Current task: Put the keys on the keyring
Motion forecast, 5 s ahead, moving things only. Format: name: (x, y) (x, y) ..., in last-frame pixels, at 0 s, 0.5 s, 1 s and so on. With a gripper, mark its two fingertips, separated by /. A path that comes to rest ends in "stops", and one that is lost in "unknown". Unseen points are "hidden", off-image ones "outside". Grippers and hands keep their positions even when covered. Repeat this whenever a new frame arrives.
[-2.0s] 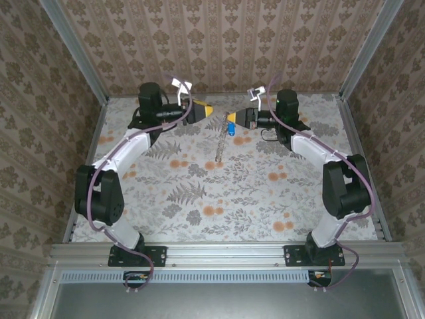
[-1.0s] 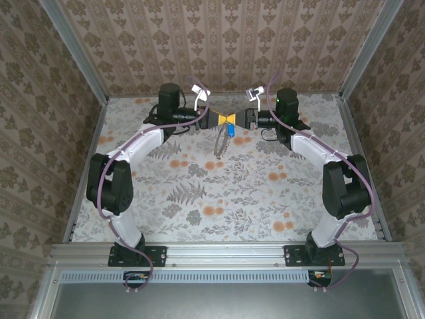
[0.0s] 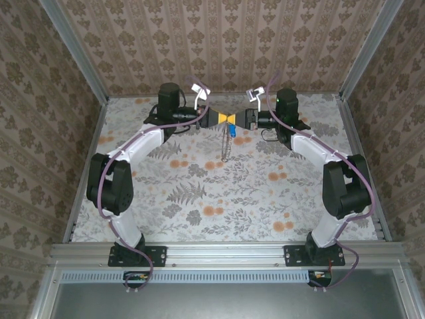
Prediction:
large metal keyring with small rings: (226, 140) (230, 138) (232, 139) (230, 137) (233, 137) (232, 137) (236, 137) (233, 134) (230, 135) (233, 134) (227, 134)
key with blue tag: (232, 130) (229, 129) (236, 123) (236, 124) (236, 125) (235, 125) (235, 122) (235, 121) (235, 122) (235, 122) (232, 124)
robot's right gripper: (228, 119)/(228, 119) (231, 125)/(233, 125) (237, 127)/(240, 127) (247, 126)/(249, 127) (239, 130)/(242, 130) (234, 127)/(236, 126) (235, 130)/(235, 130) (239, 129)/(243, 128) (237, 118)/(241, 116) (235, 116)/(236, 116) (235, 116)/(235, 116)

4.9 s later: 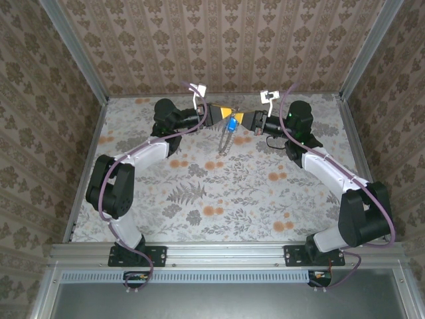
robot's right gripper: (235, 116)/(235, 116) (235, 121)/(235, 121) (230, 122)/(230, 122) (247, 122)/(250, 122) (244, 106)/(246, 107) (235, 116)/(235, 116) (236, 117)/(236, 117) (240, 108)/(242, 109) (234, 108)/(235, 109) stops

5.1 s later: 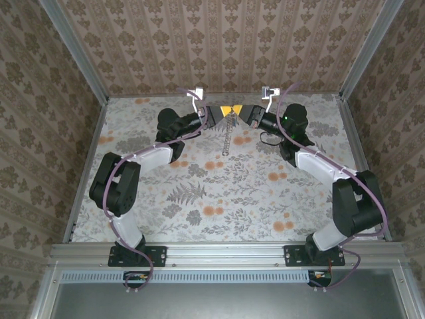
robot's left gripper: (230, 109)/(230, 109) (211, 101)/(211, 101) (212, 102)/(213, 103) (218, 107)/(219, 108) (222, 108)/(223, 109) (225, 108)/(226, 109) (218, 106)/(219, 107) (223, 109)/(224, 110) stops

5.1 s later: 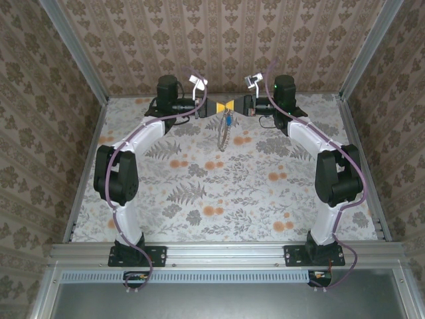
key with blue tag: (228, 119) (232, 122) (233, 121) (233, 122) (229, 122) (230, 122) (235, 124) (235, 122) stops
robot's left gripper: (224, 108)/(224, 108) (227, 112)/(227, 112) (227, 108)/(227, 108) (230, 108)/(230, 108) (230, 109)/(230, 109) (235, 110)/(235, 110) (232, 113)/(232, 113) (230, 111)/(230, 111) stops
robot's right gripper: (226, 106)/(226, 106) (229, 106)/(231, 107) (236, 113)/(239, 114) (234, 116)/(235, 116) (235, 120)/(235, 120) (226, 127)/(226, 127) (236, 134)/(238, 133) (247, 120)/(249, 120) (237, 114)/(237, 114) stops

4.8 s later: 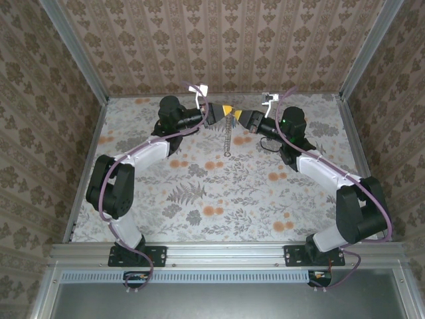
robot's left gripper: (231, 109)/(231, 109) (232, 108)/(232, 108) (230, 107)/(230, 107) (212, 101)/(214, 102) (215, 107)/(216, 108) (221, 113)/(222, 115) (225, 114)/(225, 116) (218, 111)/(219, 112) (226, 115)/(227, 116) (226, 114)/(226, 115) (225, 112)/(226, 112)
robot's right gripper: (235, 113)/(236, 113) (233, 109)/(234, 110) (234, 108)/(234, 108) (232, 111)/(232, 111) (228, 113)/(228, 113) stops

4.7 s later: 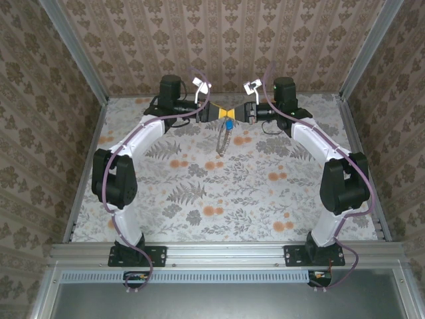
robot's right gripper: (228, 114)/(228, 114) (228, 114)/(228, 114) (228, 114)/(228, 114) (231, 112)/(234, 112) (239, 123)/(244, 122) (234, 125)/(237, 123) (232, 127)/(233, 126) (233, 126)/(233, 126) (238, 125)/(241, 123) (234, 117)/(238, 115) (234, 126)/(237, 124)

